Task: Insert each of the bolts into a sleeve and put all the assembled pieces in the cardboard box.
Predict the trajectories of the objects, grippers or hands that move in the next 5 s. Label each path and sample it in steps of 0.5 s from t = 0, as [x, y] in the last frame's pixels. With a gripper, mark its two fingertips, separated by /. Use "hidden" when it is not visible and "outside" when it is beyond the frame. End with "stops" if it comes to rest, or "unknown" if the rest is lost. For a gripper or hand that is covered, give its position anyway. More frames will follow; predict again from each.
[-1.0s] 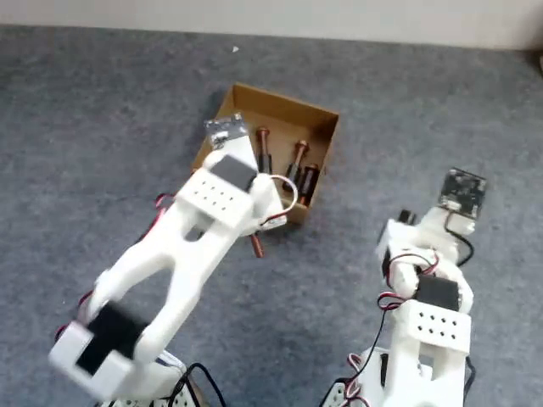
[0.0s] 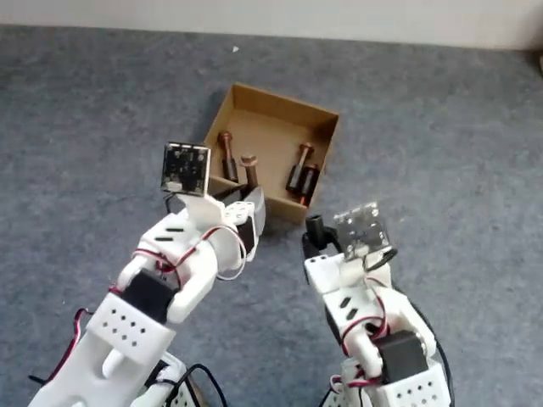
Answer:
copper bolt: [253, 181] [264, 176] [282, 182] [281, 187] [275, 187] [275, 186] [277, 191] [283, 208] [288, 228] [304, 235] [319, 227]
black sleeve: [316, 231] [299, 240] [291, 247] [295, 240] [296, 232] [294, 234] [294, 235] [295, 238] [294, 241] [304, 239] [319, 230]
left gripper: [248, 185]/[260, 187] [258, 178]/[271, 181] [276, 183]/[288, 189] [275, 188]/[288, 193] [269, 188]/[283, 193] [267, 187]/[282, 191] [270, 194]/[285, 199] [275, 211]/[290, 217] [276, 227]/[295, 235] [253, 222]/[271, 230] [207, 212]/[214, 212]
right gripper: [306, 235]/[325, 231] [288, 244]/[307, 235] [280, 251]/[299, 238] [283, 245]/[303, 231] [283, 238]/[305, 223] [280, 239]/[303, 224] [281, 240]/[303, 224] [282, 243]/[302, 225] [284, 245]/[305, 225] [294, 242]/[316, 224] [306, 229]/[328, 218]

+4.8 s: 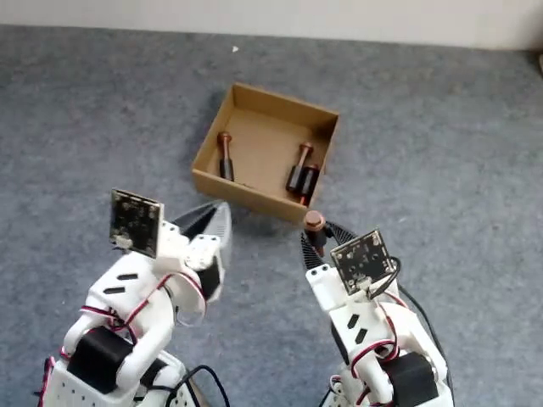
copper bolt: [316, 231] [322, 220] [304, 155] [279, 158] [255, 160] [245, 161] stops
black sleeve: [316, 234] [322, 223] [304, 158] [279, 158] [254, 158] [244, 159] stops
left gripper: [218, 202]/[227, 203] [190, 227]/[196, 227] [196, 225]/[202, 226] [196, 225]/[202, 226] [196, 225]/[202, 226] [187, 223]/[193, 224] [168, 241]/[174, 241] [161, 255]/[167, 255] [161, 262]/[168, 262] stops
right gripper: [304, 234]/[326, 223] [310, 220]/[332, 211] [293, 159]/[313, 153] [299, 178]/[316, 173] [305, 197]/[319, 193] [311, 225]/[321, 222] [323, 237]/[330, 235] [332, 261]/[339, 260] [335, 284]/[343, 284] stops

